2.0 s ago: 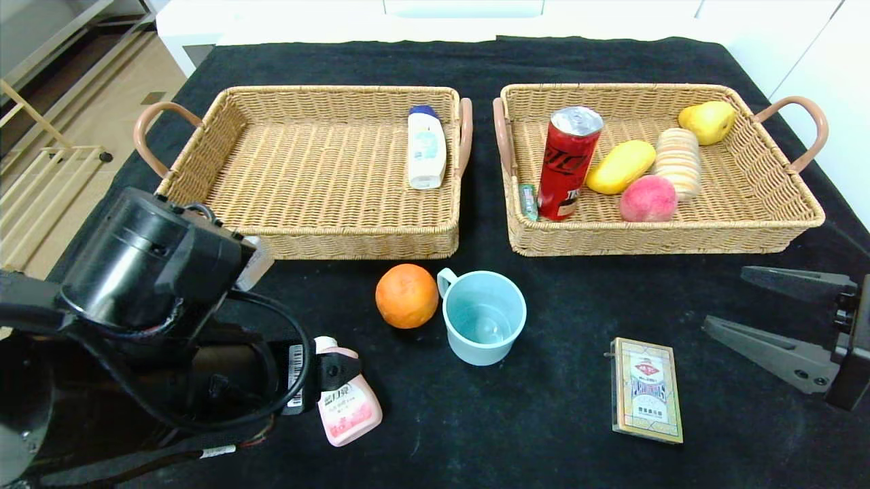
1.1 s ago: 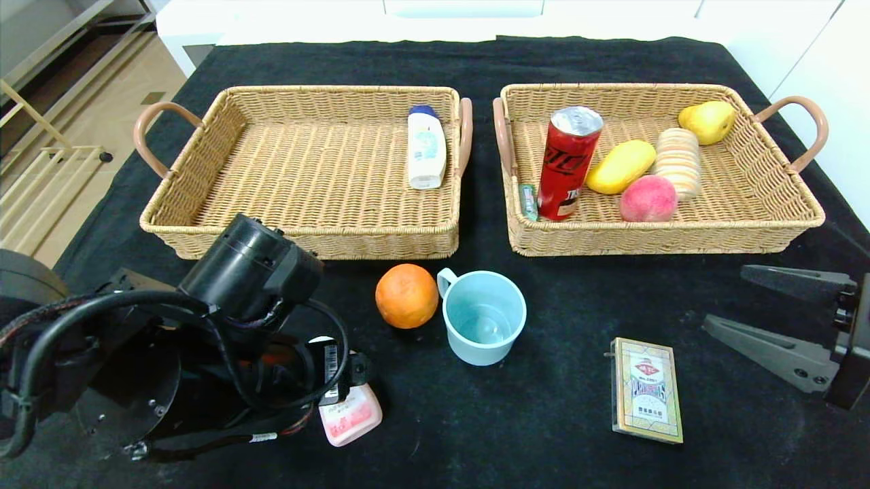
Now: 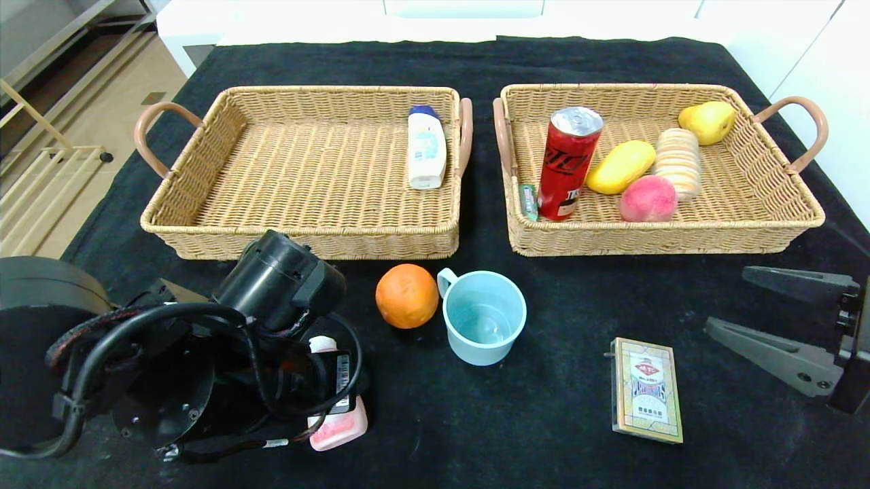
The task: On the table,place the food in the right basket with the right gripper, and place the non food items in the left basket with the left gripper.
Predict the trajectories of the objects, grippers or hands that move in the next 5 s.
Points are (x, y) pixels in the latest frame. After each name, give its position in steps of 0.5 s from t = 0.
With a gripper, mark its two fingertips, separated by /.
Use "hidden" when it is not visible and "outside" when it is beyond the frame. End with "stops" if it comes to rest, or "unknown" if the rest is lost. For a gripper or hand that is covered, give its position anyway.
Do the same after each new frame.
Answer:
pink bottle: (333, 398) (326, 398) (320, 396) (306, 379) (288, 311) (288, 239) (304, 194) (320, 160) (330, 165) (339, 186) hidden
robot's left gripper: (307, 387)/(366, 379) (317, 387)/(356, 382) (314, 389)/(353, 384) (297, 373)/(337, 367) (274, 304)/(315, 298) (271, 213)/(311, 205) (293, 157)/(328, 146) (305, 145)/(337, 135) (311, 148)/(348, 137) (303, 155)/(358, 138) (327, 166)/(397, 154)

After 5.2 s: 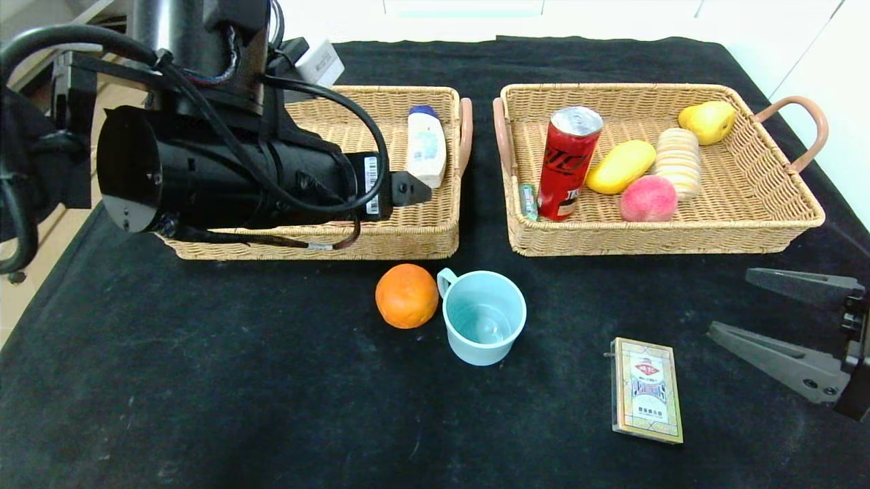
robot's left gripper: (349, 188)/(423, 183) (412, 215)/(504, 228) (457, 247)/(557, 286) (471, 268)/(565, 316) (483, 285)/(573, 335) (489, 293)/(577, 341) (490, 298)/(573, 344) (505, 309)/(553, 336) (524, 319)/(535, 325) stops

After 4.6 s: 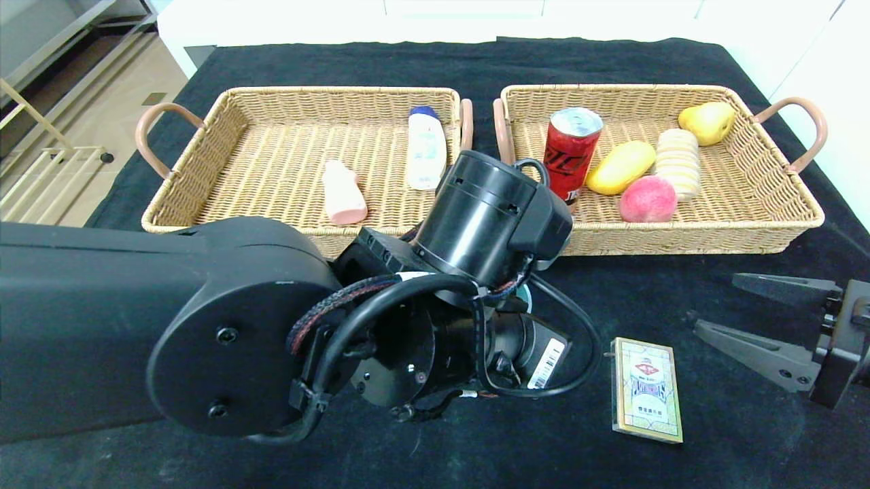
light blue cup: (489, 318) (480, 303) (449, 250) (409, 185) (360, 148) (350, 135) (378, 163) stops
robot's left gripper: (524, 323)/(534, 329) (522, 313)/(532, 319) (491, 251)/(500, 253) (426, 159)/(436, 159) (371, 123)/(379, 122) (364, 112)/(372, 112) (364, 122)/(390, 123) (348, 121)/(403, 123) (333, 149)/(408, 159) (352, 214)/(439, 222) (363, 270)/(446, 278)

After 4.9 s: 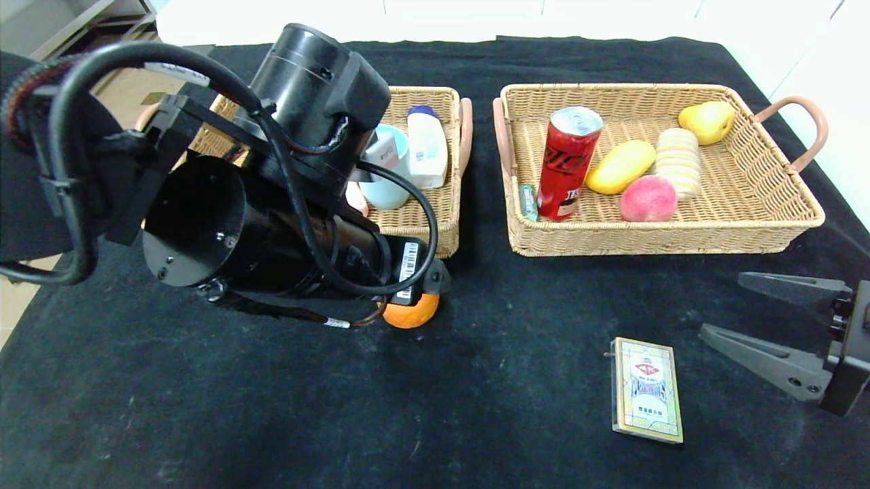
orange: (406, 296) (406, 296) (406, 296) (406, 296) (406, 296) (410, 302) (442, 306) (494, 302) (544, 299) (564, 309) (561, 316)
robot's left gripper: (361, 266)/(445, 274) (372, 284)/(452, 291) (376, 283)/(453, 290) (381, 289)/(455, 297) (393, 296)/(443, 301) (392, 297)/(443, 303) (421, 296)/(476, 305) (473, 302)/(531, 316) (529, 288)/(589, 306) (541, 299)/(599, 317) (542, 305)/(598, 322)
robot's right gripper: (708, 326)/(745, 278) (709, 327)/(746, 278) (706, 332)/(742, 282) (706, 332)/(742, 282) (705, 335)/(740, 284) (709, 335)/(744, 283) (721, 331)/(757, 277) (729, 324)/(766, 269) (744, 317)/(782, 260) (754, 305)/(795, 251) (751, 303)/(793, 251)

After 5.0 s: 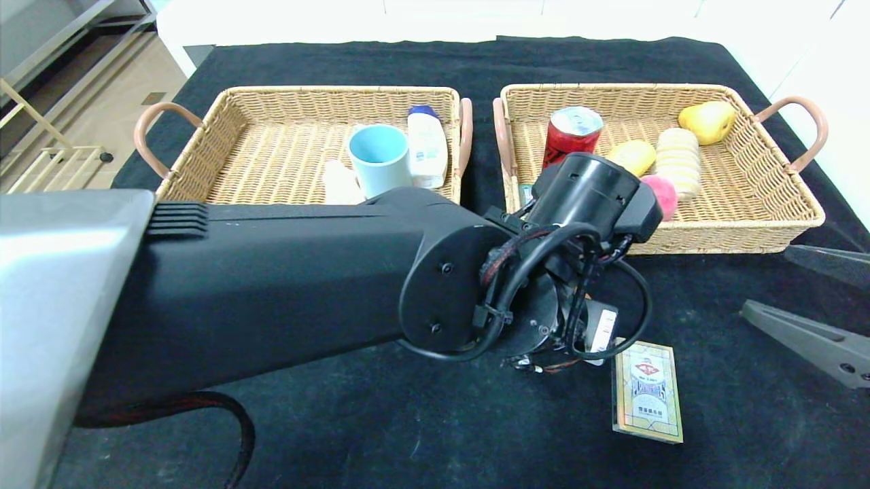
robot's left gripper: (542, 305)/(598, 322) (541, 308)/(596, 326) (532, 305)/(604, 328) (521, 301)/(610, 331) (467, 286)/(569, 315) (376, 291)/(464, 335) (347, 300)/(430, 348) (343, 305)/(425, 353) stops
robot's right gripper: (751, 303)/(793, 251) (749, 304)/(790, 253) (749, 306)/(790, 254) (758, 307)/(799, 253) (755, 317)/(794, 262) (748, 319)/(787, 265) (733, 330)/(770, 276) (713, 339)/(767, 297) (688, 307)/(772, 301) (639, 325)/(728, 324) (623, 342)/(709, 343)

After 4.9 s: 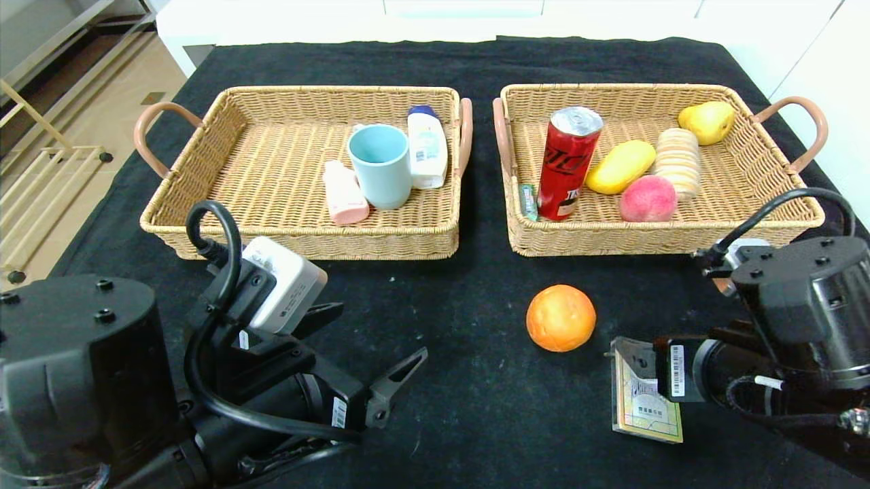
playing card box: (647, 390) (647, 390) (647, 390) (647, 392) (650, 389) (654, 378) (620, 368) (499, 354) (428, 351) (402, 351) (399, 358)
robot's left gripper: (343, 306)/(423, 351) (343, 307)/(424, 352) (344, 308)/(425, 354) (345, 309)/(425, 356) (346, 311)/(426, 358) (333, 298)/(415, 344) (293, 271)/(379, 312) (255, 244)/(347, 283) (239, 242)/(332, 283) (230, 237)/(325, 280) (231, 240)/(326, 286)
robot's right gripper: (624, 339)/(710, 339) (612, 353)/(695, 353) (606, 363)/(686, 363) (617, 373)/(668, 371) (619, 370)/(670, 368) (629, 353)/(683, 349) (598, 332)/(654, 322) (473, 320)/(535, 311) (400, 324)/(462, 317) (376, 324)/(434, 320) (374, 335)/(427, 331)

